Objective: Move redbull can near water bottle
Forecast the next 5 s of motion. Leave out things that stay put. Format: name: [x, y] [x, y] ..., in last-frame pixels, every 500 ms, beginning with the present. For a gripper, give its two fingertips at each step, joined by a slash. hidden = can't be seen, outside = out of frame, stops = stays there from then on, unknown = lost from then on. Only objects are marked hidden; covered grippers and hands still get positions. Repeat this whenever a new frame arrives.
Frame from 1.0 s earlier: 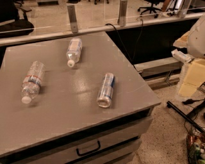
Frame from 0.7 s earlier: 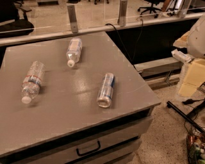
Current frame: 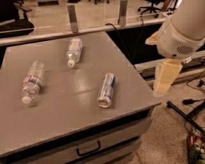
silver and blue Red Bull can: [106, 90] [106, 90] [106, 90] [106, 90] [106, 90] [106, 90] [106, 89] [107, 87] [109, 84] [104, 79] [100, 74]
robot gripper: [146, 42]/[158, 96] [129, 49]/[145, 98] [112, 55]/[133, 101] [102, 62]/[126, 106] [97, 67]/[122, 109] [94, 74]/[116, 110] [94, 85]/[109, 107] [95, 86]/[106, 105] [96, 84]/[105, 101] [90, 78]/[99, 95] [85, 73]/[94, 90]

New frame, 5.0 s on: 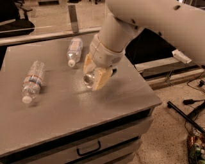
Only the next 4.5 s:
silver and blue Red Bull can: [100, 74] [78, 72] [59, 71] [54, 75] [50, 80] [46, 85] [45, 88] [45, 92] stops
robot gripper: [85, 73]/[94, 90] [61, 72]/[72, 89] [42, 72]/[54, 88] [36, 75]/[49, 91] [32, 82]/[45, 97] [29, 87]/[42, 103] [27, 90]/[42, 106] [14, 69]/[57, 111] [16, 62]/[60, 106] [26, 50]/[69, 97]

